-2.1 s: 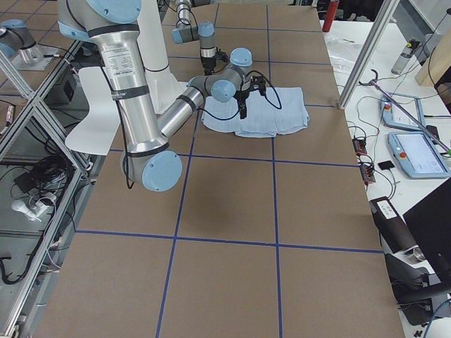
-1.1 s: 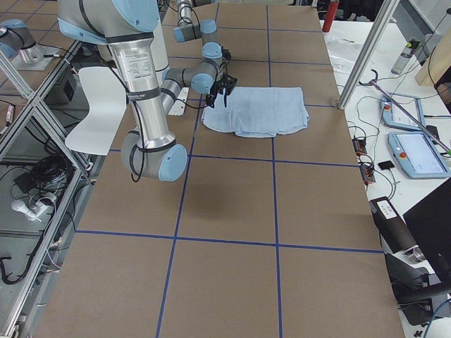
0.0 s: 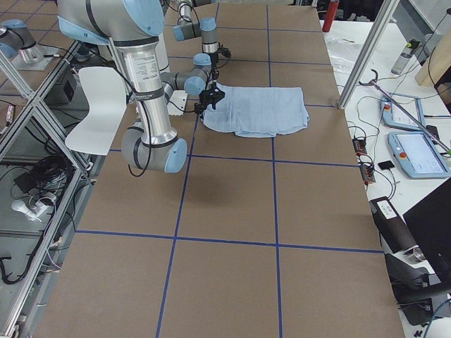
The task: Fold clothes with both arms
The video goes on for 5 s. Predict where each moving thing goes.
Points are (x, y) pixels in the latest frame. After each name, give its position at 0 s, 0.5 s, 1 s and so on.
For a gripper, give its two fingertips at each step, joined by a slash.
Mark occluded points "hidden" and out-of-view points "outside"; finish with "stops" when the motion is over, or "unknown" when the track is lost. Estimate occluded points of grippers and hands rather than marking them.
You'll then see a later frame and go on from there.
robot's right gripper: (213, 110)/(202, 118) (212, 111)/(201, 119) (210, 114)/(199, 122) (209, 115)/(198, 123) (207, 118)/(200, 122) (207, 117)/(200, 122) stops

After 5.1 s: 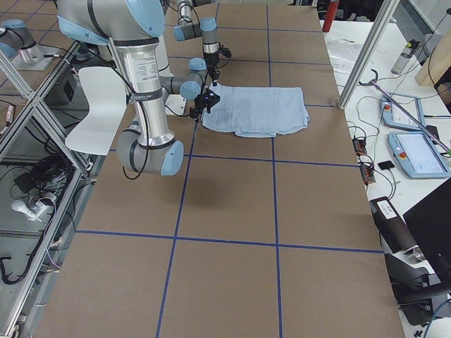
light blue shirt: (256, 111) (256, 111) (256, 111) (256, 111) (256, 111) (256, 111) (256, 111) (256, 109) (249, 107) (243, 105) (228, 101)
robot's left gripper: (215, 86)/(215, 86) (215, 86)/(215, 86) (215, 86)/(215, 86) (214, 87)/(215, 87) (215, 87)/(215, 87) (215, 87)/(215, 87) (215, 87)/(215, 87) (214, 86)/(215, 86) (213, 82)/(213, 82) (203, 68)/(203, 68) (190, 55)/(190, 55)
robot's right gripper: (208, 114)/(197, 122) (208, 115)/(197, 123) (207, 116)/(196, 124) (206, 116)/(197, 123) (207, 117)/(200, 122) (206, 118)/(203, 121) (206, 118)/(205, 118) (207, 111)/(207, 111) (206, 104)/(206, 104) (199, 92)/(199, 92) (189, 80)/(189, 80)

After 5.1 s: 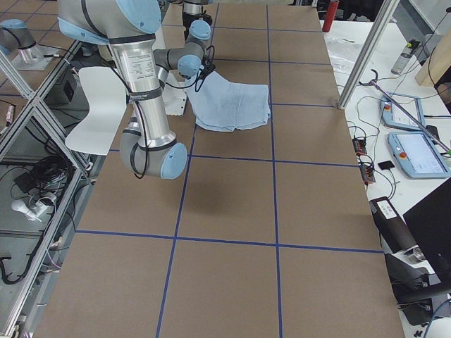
light blue shirt: (226, 101) (230, 101) (234, 101) (237, 101) (238, 102) stops
robot's left gripper: (189, 54)/(189, 54) (201, 49)/(201, 49) (220, 60)/(220, 60) (231, 63)/(231, 64) (249, 76)/(249, 76) (258, 74)/(258, 74) (258, 74)/(260, 75) (257, 69)/(263, 72) (269, 51)/(273, 56) (283, 17)/(283, 24) outside
robot's right gripper: (189, 79)/(188, 79) (205, 80)/(205, 80) (233, 85)/(233, 85) (245, 91)/(245, 91) (250, 96)/(250, 96) (254, 101)/(254, 102) (260, 98)/(256, 102) (265, 88)/(256, 99) (273, 92)/(269, 105) (291, 121)/(294, 136) (291, 162)/(298, 181)

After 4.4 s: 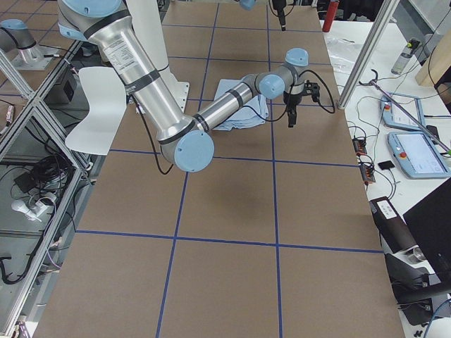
robot's left gripper: (280, 27)/(282, 33) outside/(277, 1) outside outside outside stops
robot's right gripper: (288, 111)/(289, 125) (293, 155)/(301, 173) (275, 176)/(281, 197) (261, 188)/(264, 210) (254, 193)/(255, 216) (251, 199)/(251, 222) (245, 209)/(243, 233) (243, 214)/(241, 239) stops

